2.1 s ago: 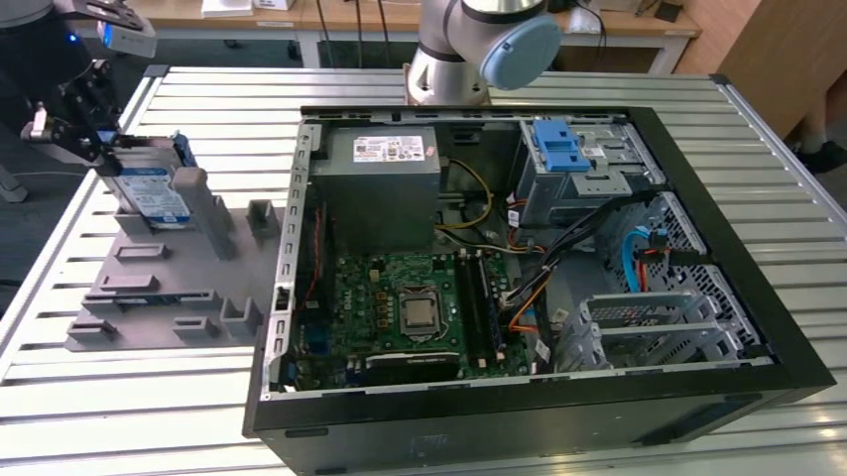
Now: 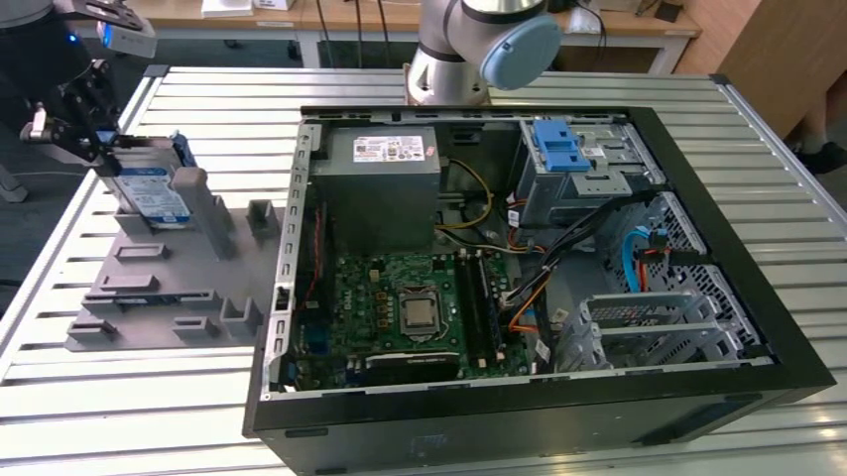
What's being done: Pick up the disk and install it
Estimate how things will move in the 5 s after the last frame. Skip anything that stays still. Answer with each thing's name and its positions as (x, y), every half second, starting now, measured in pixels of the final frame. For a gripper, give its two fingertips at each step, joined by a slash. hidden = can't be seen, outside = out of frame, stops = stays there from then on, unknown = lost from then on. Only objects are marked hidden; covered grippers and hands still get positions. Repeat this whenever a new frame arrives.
gripper: (121, 161)/(112, 177) (121, 161)/(112, 177) (120, 159)/(111, 176) (119, 157)/(110, 174) (119, 157)/(110, 173) (118, 156)/(109, 172) (117, 154)/(108, 170) (116, 152)/(107, 168) stops

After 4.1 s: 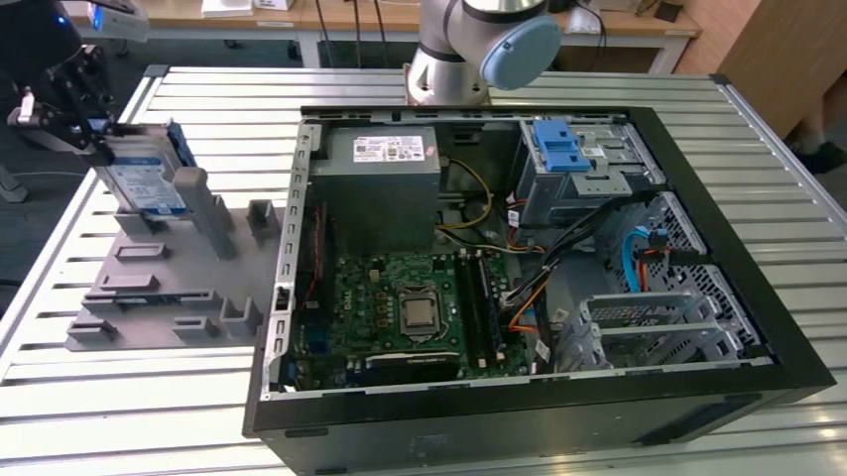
hard disk in blue caddy: (151, 171) (150, 169) (149, 167) (148, 166) (147, 164) (145, 162) (144, 160) (144, 159) stops
gripper: (114, 150)/(105, 166) (113, 148)/(104, 164) (112, 146)/(102, 162) (111, 144)/(101, 160) (109, 142)/(100, 158) (108, 140)/(99, 157) (107, 139)/(98, 155) (106, 137)/(96, 153) stops

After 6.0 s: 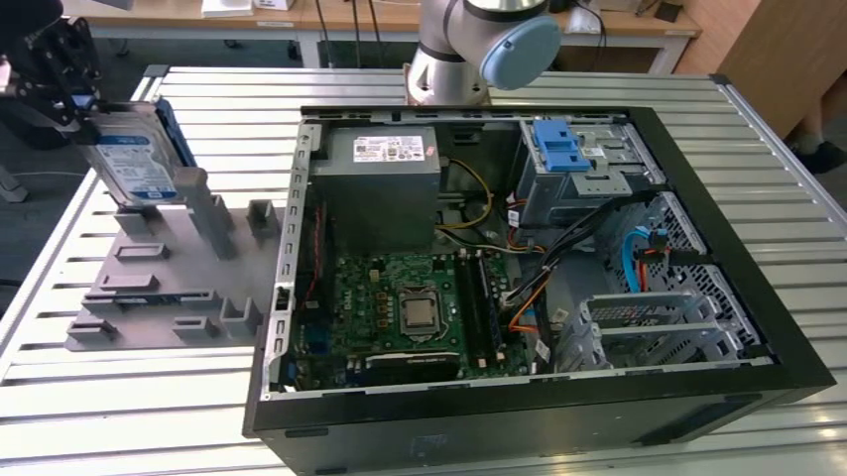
hard disk in blue caddy: (138, 151) (136, 149) (135, 147) (134, 145) (133, 142) (131, 139) (130, 136) (128, 133) (126, 130) (124, 126) (122, 123)
gripper: (101, 129)/(91, 145) (100, 127)/(90, 143) (99, 125)/(89, 142) (97, 122)/(86, 138) (94, 118)/(84, 134) (92, 115)/(81, 131) (90, 110)/(78, 127) (87, 107)/(76, 123) (85, 103)/(73, 119) (83, 100)/(71, 116) (81, 96)/(69, 113)

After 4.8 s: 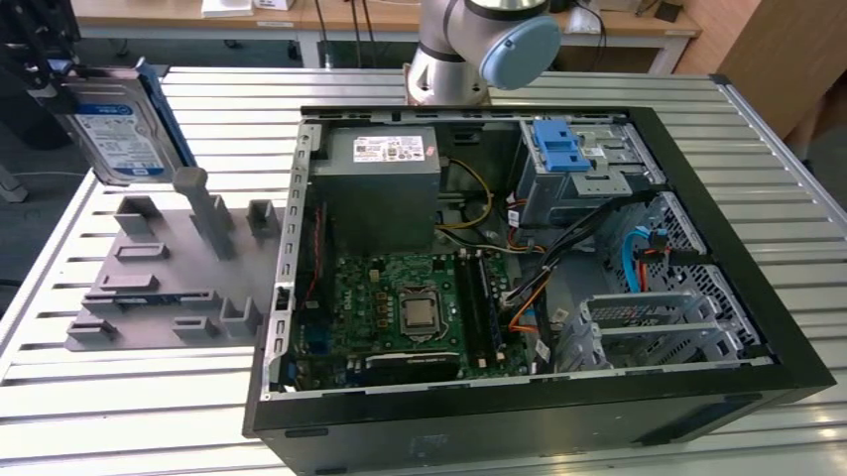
hard disk in blue caddy: (123, 124) (121, 121) (120, 118) (118, 114) (116, 111) (114, 107) (112, 104) (110, 100) (108, 95) (104, 89) (101, 85)
gripper: (82, 98)/(70, 114) (79, 94)/(67, 110) (77, 90)/(65, 107) (74, 87)/(62, 103) (72, 82)/(59, 98) (69, 79)/(57, 95) (67, 75)/(54, 91) (64, 70)/(51, 86) (61, 65)/(48, 81) (57, 59)/(44, 75) (54, 54)/(40, 70)

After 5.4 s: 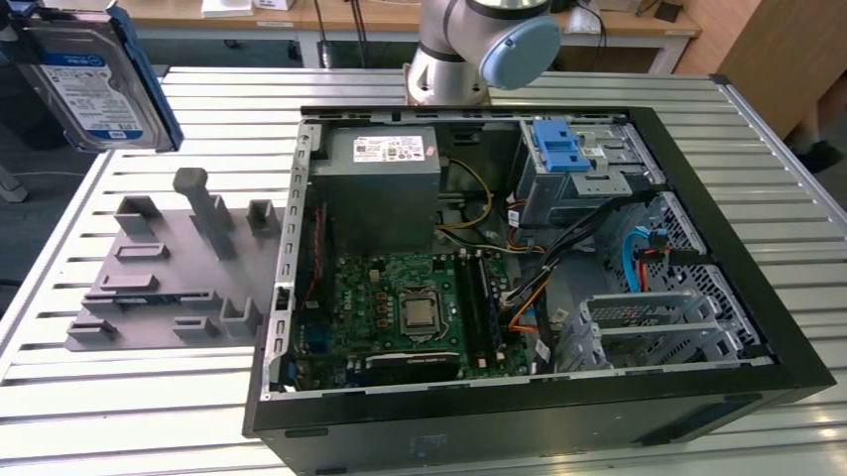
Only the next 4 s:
hard disk in blue caddy: (99, 81) (96, 74) (92, 67) (89, 61) (85, 55) (82, 49) (78, 42) (74, 35) (71, 28)
gripper: (51, 49)/(36, 64) (46, 41)/(32, 57) (42, 34)/(27, 50) (37, 27)/(22, 42) (32, 20)/(17, 35) (28, 13)/(12, 28) (23, 5)/(7, 20) outside/(1, 12) outside

